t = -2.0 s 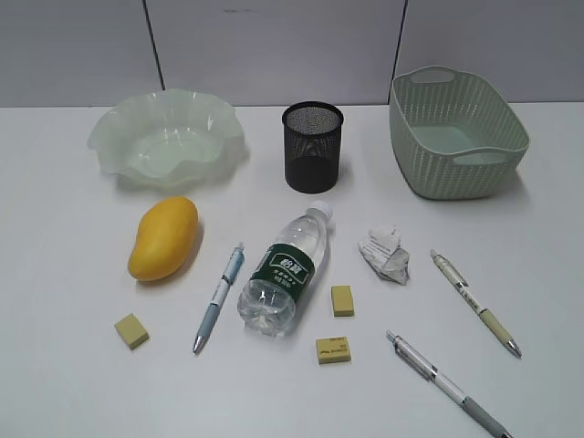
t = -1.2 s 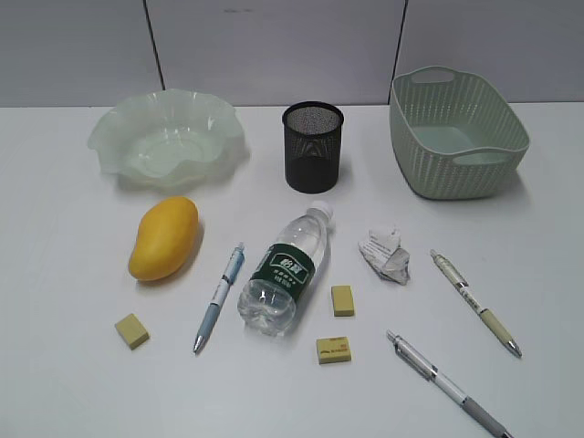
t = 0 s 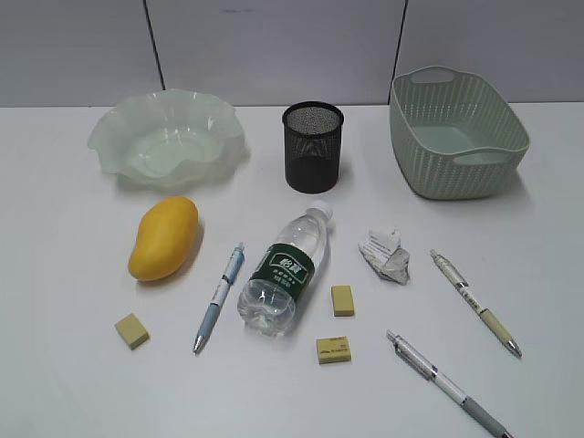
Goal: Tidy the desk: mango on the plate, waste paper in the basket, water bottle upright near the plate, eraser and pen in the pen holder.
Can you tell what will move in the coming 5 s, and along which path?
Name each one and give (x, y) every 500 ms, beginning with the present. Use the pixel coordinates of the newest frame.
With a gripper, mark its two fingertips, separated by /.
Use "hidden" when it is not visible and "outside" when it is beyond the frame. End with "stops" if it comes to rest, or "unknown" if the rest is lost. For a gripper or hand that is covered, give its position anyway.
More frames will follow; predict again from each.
yellow mango: (163, 238) (163, 238) (163, 238) (163, 238) (163, 238) (164, 239) (165, 240) (166, 241) (167, 241) (167, 242) (139, 238)
robot's left gripper: outside outside outside outside/(52, 187) (125, 201)/(181, 201) (138, 214)/(190, 213) (136, 217)/(187, 214) (141, 230)/(191, 227) (145, 235)/(194, 232) (144, 236)/(192, 234) (117, 236)/(170, 235)

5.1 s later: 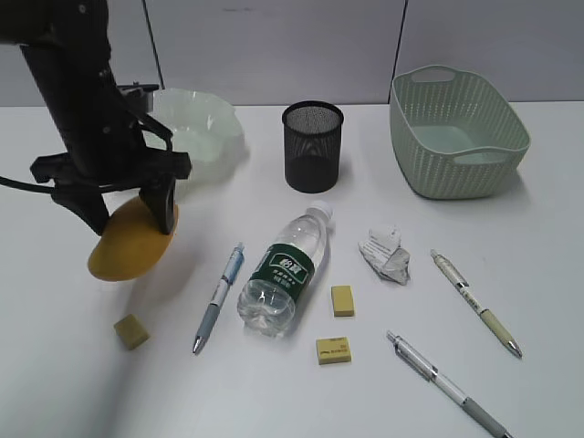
yellow mango: (132, 237) (119, 145) (136, 95) (169, 123) (174, 135) stops
robot's left gripper: (109, 227)/(164, 226) (78, 118)/(135, 113) (122, 79)/(166, 75) (148, 118)/(187, 116) (147, 117)/(189, 115) (120, 100)/(164, 98) (68, 69)/(115, 68) (28, 56)/(71, 51) outside outside outside

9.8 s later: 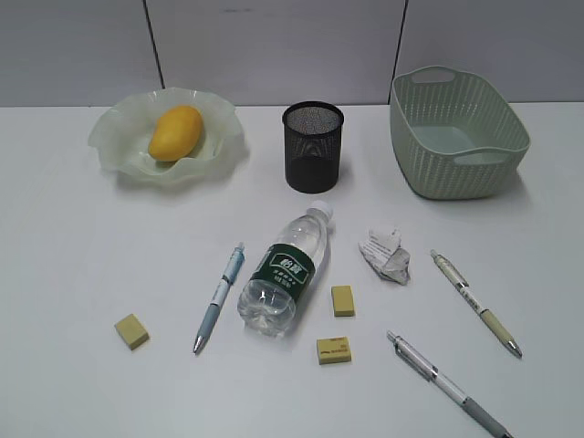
crumpled white paper: (385, 256) (385, 256) (385, 256) (385, 256) (385, 256) (385, 256) (386, 256) (384, 259) (381, 264) (392, 261) (403, 239)
robot's right gripper: outside outside outside (541, 155)/outside (430, 184)/(471, 185) (390, 226)/(426, 226) (370, 239)/(405, 242) (369, 243)/(401, 246) (380, 249)/(386, 250) (386, 251)/(387, 251) (397, 216)/(398, 216)

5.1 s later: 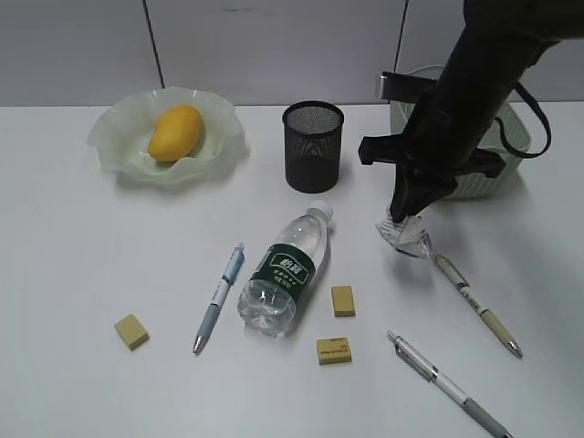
crumpled white paper: (404, 235) (412, 214) (420, 155) (443, 91) (491, 73) (466, 90) (436, 125) (430, 129) stops
robot's right gripper: (398, 215)/(400, 215) (407, 195)/(408, 195) (407, 149)/(408, 149) (448, 61)/(449, 61) (491, 57)/(492, 57) (474, 61)/(476, 62) (453, 68)/(499, 68) (483, 76)/(523, 74) (525, 97)/(568, 97) outside outside

